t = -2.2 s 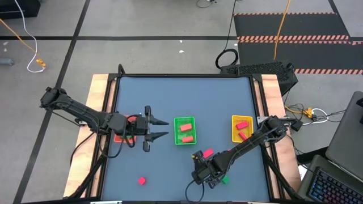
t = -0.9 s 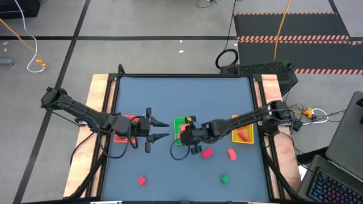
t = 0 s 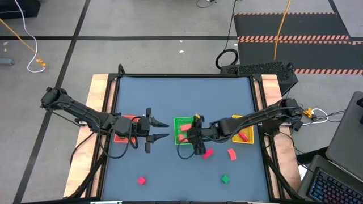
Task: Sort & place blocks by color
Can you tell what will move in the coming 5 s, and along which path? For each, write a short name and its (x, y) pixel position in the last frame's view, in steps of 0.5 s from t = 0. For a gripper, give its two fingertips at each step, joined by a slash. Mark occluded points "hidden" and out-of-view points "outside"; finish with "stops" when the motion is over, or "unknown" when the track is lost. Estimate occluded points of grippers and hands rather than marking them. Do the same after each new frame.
pink oblong block: (208, 153) (208, 153) (208, 153) (207, 152) (210, 144) (228, 127) hidden (238, 133) hidden (239, 136) (239, 136)
robot's right gripper: (189, 141)/(189, 129) (206, 151)/(205, 140) (207, 157)/(206, 147) (207, 154)/(207, 149) (210, 143)/(210, 141) (231, 126)/(232, 124) (241, 130)/(242, 129) (241, 133)/(244, 129) (233, 138)/(236, 133) (220, 152)/(222, 147) (218, 154)/(221, 150)

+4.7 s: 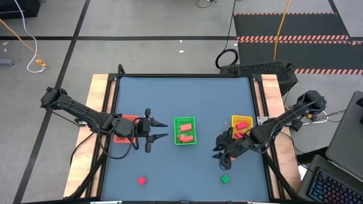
salmon arch block: (231, 154) hidden (231, 154) (231, 154) (231, 154) (231, 155) (230, 156) (229, 157) (222, 159) (207, 151) (193, 133)
robot's right gripper: (213, 157)/(213, 151) (225, 157)/(228, 153) (234, 161)/(238, 157) (236, 162)/(240, 158) (235, 164)/(240, 158) (231, 160)/(238, 155) (228, 157)/(234, 152) (228, 158)/(231, 156) (221, 162)/(223, 159) (207, 157)/(207, 153) (191, 134)/(192, 130)

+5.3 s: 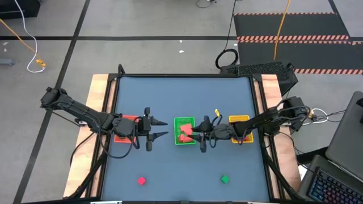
salmon arch block: (188, 132) (189, 139) (189, 139) (189, 139) (189, 139) (189, 139) (189, 139) (189, 139) (189, 139) (189, 139) (188, 135)
robot's left gripper: (168, 124)/(168, 132) (167, 127)/(168, 134) (159, 144)/(159, 152) (160, 159)/(160, 168) (162, 151)/(163, 159) (165, 141)/(166, 149) (166, 136)/(167, 143) stops
robot's right gripper: (188, 135)/(188, 130) (187, 141)/(188, 132) (186, 143)/(186, 132) (184, 143)/(184, 131) (195, 154)/(194, 143) (218, 178)/(221, 167) (225, 182)/(230, 173) (223, 182)/(229, 173) (225, 179)/(228, 174) (209, 169)/(211, 165) (188, 153)/(189, 148)

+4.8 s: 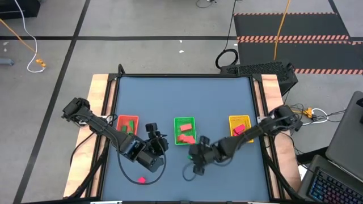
salmon arch block: (189, 139) (186, 130) (185, 125) (185, 125) (185, 125) (185, 125) hidden (185, 125) stops
green cube: (191, 156) hidden (181, 146) (168, 139) (164, 138) (163, 136) (164, 135) (165, 136) (165, 139) (166, 141) (167, 138)
robot's left gripper: (167, 135)/(168, 142) (167, 135)/(168, 142) (166, 135)/(168, 143) (161, 127)/(163, 135) (161, 132)/(162, 140) (161, 138)/(159, 143) (162, 132)/(161, 136) (161, 129)/(161, 133) (164, 133)/(163, 138) (167, 136)/(166, 140) (166, 136)/(166, 139)
robot's right gripper: (191, 159)/(192, 154) (188, 143)/(189, 139) (180, 150)/(181, 145) (166, 142)/(167, 136) (164, 142)/(164, 137) (163, 140)/(163, 135) (163, 140)/(163, 134) (164, 141)/(164, 135) (165, 140)/(165, 135) (165, 141)/(165, 136) (165, 137)/(166, 131)

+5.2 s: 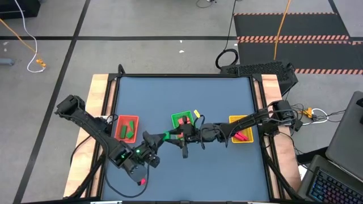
green cube: (167, 135) (167, 132) (167, 132) (165, 132) (161, 128) (156, 125) hidden hidden hidden hidden (129, 131)
robot's left gripper: (166, 136)/(166, 139) (167, 134)/(167, 138) (167, 132)/(167, 136) (167, 132)/(167, 135) (167, 132)/(168, 135) (159, 124)/(160, 127) (139, 119)/(141, 124) (123, 130)/(126, 135) (123, 129)/(126, 134) (124, 128)/(130, 141) (142, 167)/(141, 178)
robot's right gripper: (165, 135)/(166, 130) (166, 135)/(166, 130) (166, 137)/(166, 131) (166, 138)/(166, 132) (166, 138)/(166, 132) (166, 139)/(168, 128) (169, 137)/(171, 126) (171, 139)/(173, 127) (171, 139)/(173, 127) (171, 139)/(173, 128) (175, 137)/(176, 124)

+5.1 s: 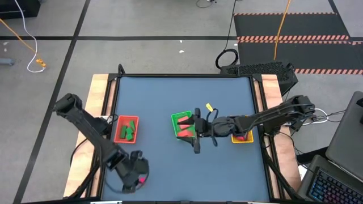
pink cube: (142, 181) hidden hidden hidden (168, 163) (180, 142) (185, 140) (190, 139) (190, 137) (195, 134) (209, 127)
robot's left gripper: (144, 172)/(141, 183) (145, 178)/(139, 187) (146, 175)/(139, 182) (147, 178)/(143, 182) (167, 161)/(165, 166) (182, 137)/(181, 142) (186, 136)/(186, 140) (190, 136)/(190, 141) (192, 135)/(191, 140) (192, 131)/(192, 143) (186, 126)/(186, 135)
robot's right gripper: (177, 135)/(178, 123) (181, 130)/(183, 118) (183, 137)/(185, 124) (184, 137)/(186, 124) (187, 144)/(188, 131) (188, 147)/(190, 136) (191, 138)/(192, 130) (190, 140)/(190, 131) (190, 140)/(190, 133) (190, 136)/(190, 131) (200, 132)/(202, 128)

